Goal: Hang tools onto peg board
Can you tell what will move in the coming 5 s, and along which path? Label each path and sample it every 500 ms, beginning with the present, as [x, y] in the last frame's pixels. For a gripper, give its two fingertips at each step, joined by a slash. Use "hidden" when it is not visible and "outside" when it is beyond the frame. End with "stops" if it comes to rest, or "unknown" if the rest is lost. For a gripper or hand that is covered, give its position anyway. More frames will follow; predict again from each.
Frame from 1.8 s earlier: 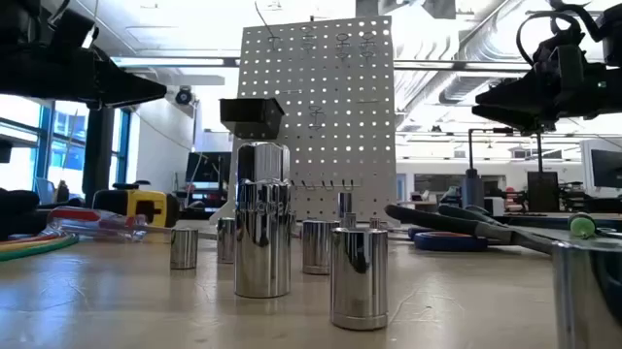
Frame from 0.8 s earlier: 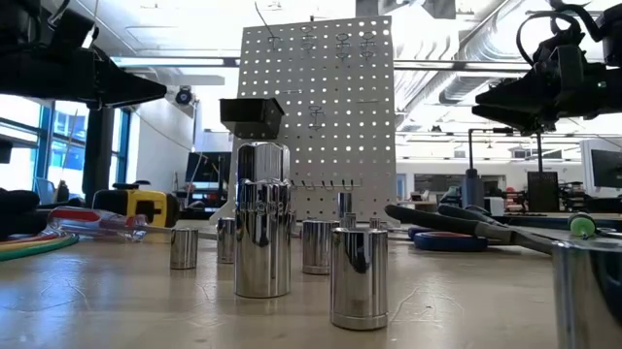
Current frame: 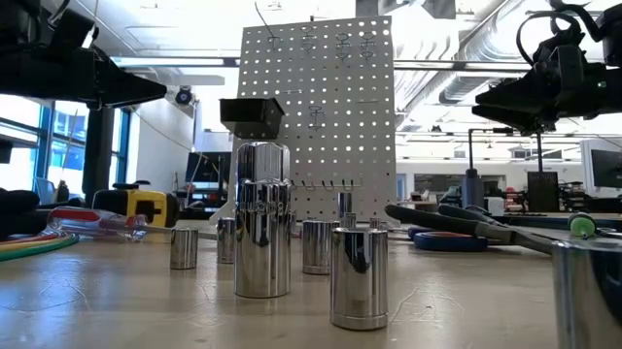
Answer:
robot's right gripper: [475, 101]/[472, 110] [475, 101]/[472, 110] [475, 101]/[472, 110] [475, 101]/[472, 110] [475, 101]/[472, 110] [475, 101]/[472, 110] [475, 101]/[472, 110] [475, 101]/[472, 110] [475, 99]/[472, 111] [489, 82]/[477, 98] [494, 117]/[479, 133]

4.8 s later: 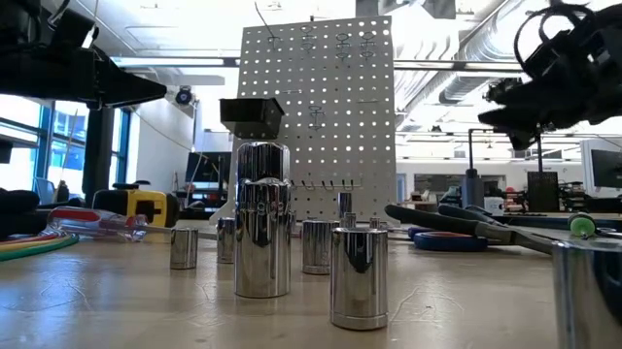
robot's left gripper: [165, 94]/[166, 91] [165, 94]/[166, 91] [165, 94]/[166, 91] [165, 94]/[167, 91] [165, 94]/[166, 91] [165, 91]/[166, 93] [165, 94]/[167, 89] [165, 86]/[166, 63] [163, 72]/[163, 45] stops
robot's right gripper: [494, 103]/[480, 120] [490, 112]/[475, 129] [488, 117]/[472, 132] [488, 128]/[473, 143] [479, 150]/[469, 161] [471, 117]/[459, 131] [470, 111]/[457, 126] [473, 66]/[457, 86] [461, 77]/[446, 94] [455, 113]/[442, 127] [444, 113]/[434, 126]

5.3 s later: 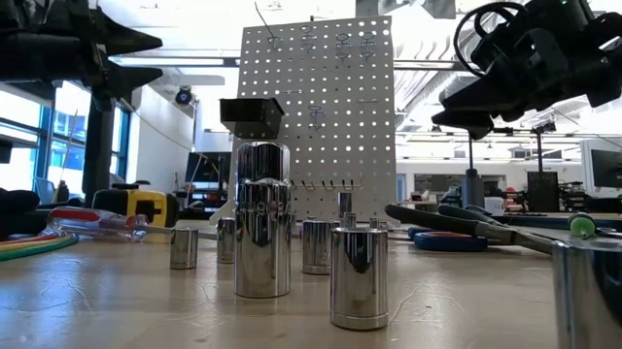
green and black screwdriver: [584, 228] [584, 228] [584, 228] [584, 228] [584, 228] [576, 228] [557, 229] [551, 228] [517, 223] [492, 214] [480, 208]
robot's left gripper: [163, 71]/[163, 44] [163, 71]/[163, 45] [163, 73]/[164, 47] [164, 74]/[164, 49] [164, 77]/[165, 53] [164, 77]/[165, 53] [165, 81]/[166, 57] [165, 80]/[166, 57] [165, 80]/[165, 56] [161, 83]/[166, 60] [155, 91]/[165, 72]
robot's right gripper: [441, 106]/[432, 120] [446, 138]/[434, 143] [529, 175]/[536, 174] [560, 186]/[581, 185] [558, 205]/[580, 203] [584, 230]/[607, 226] [584, 239]/[595, 238] [580, 238]/[581, 237] [540, 233]/[540, 233] [510, 225]/[510, 225] [493, 219]/[493, 219]

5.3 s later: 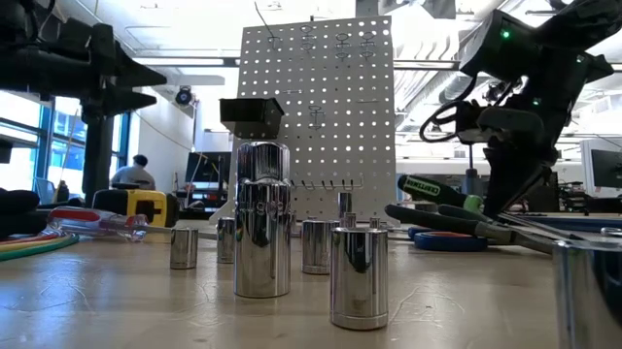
green and black screwdriver: [474, 205] [414, 141] [356, 88] [321, 66] stops
robot's left gripper: [158, 98]/[167, 80] [178, 85]/[179, 58] [236, 72]/[238, 44] [277, 62]/[281, 32] [302, 51]/[306, 20] [309, 56]/[311, 27] [321, 54]/[325, 32] [323, 50]/[324, 44] [323, 54]/[324, 49] stops
robot's right gripper: [487, 215]/[488, 215] [423, 160]/[423, 161] [354, 113]/[354, 113] [320, 77]/[320, 78] [313, 83]/[313, 84] [312, 82]/[312, 82] [311, 80]/[311, 81] [313, 83]/[313, 84] [328, 90]/[331, 95] [316, 14]/[321, 28] [300, 20]/[305, 32]

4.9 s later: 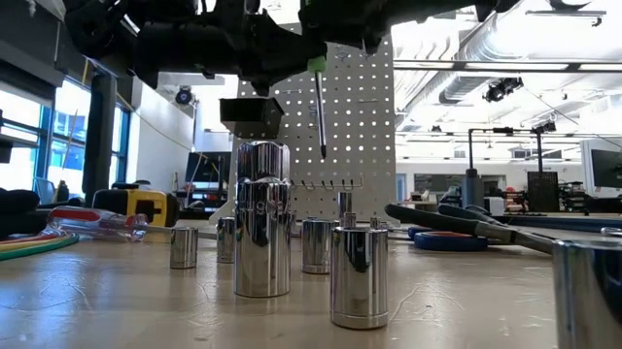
green and black screwdriver: [317, 68] [321, 54] [323, 39] [314, 21] [305, 4] [309, 4] stops
robot's left gripper: [325, 56]/[325, 51] [324, 60]/[326, 52] [311, 74]/[316, 60] [290, 103]/[294, 95] [284, 122]/[286, 114] [278, 132]/[280, 126] stops
robot's right gripper: [300, 20]/[305, 34] [300, 19]/[303, 27] outside outside outside outside outside outside outside outside outside

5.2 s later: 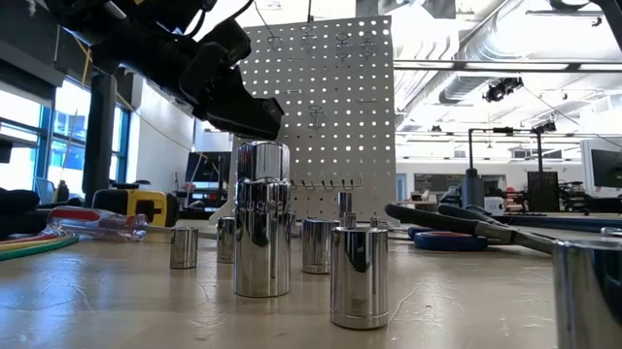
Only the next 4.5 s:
green and black screwdriver: [310, 4] [310, 4] [310, 5] [311, 7] [308, 18] [306, 26] stops
robot's left gripper: [276, 136]/[278, 130] [276, 135]/[278, 128] [275, 136]/[277, 129] [275, 136]/[278, 129] [276, 135]/[279, 127] [273, 140]/[275, 133] [268, 146]/[270, 140] [265, 150]/[266, 145] [252, 164]/[248, 160] [263, 149]/[256, 137]
robot's right gripper: outside outside outside outside outside outside/[299, 3] [296, 0]/[301, 8] outside outside outside

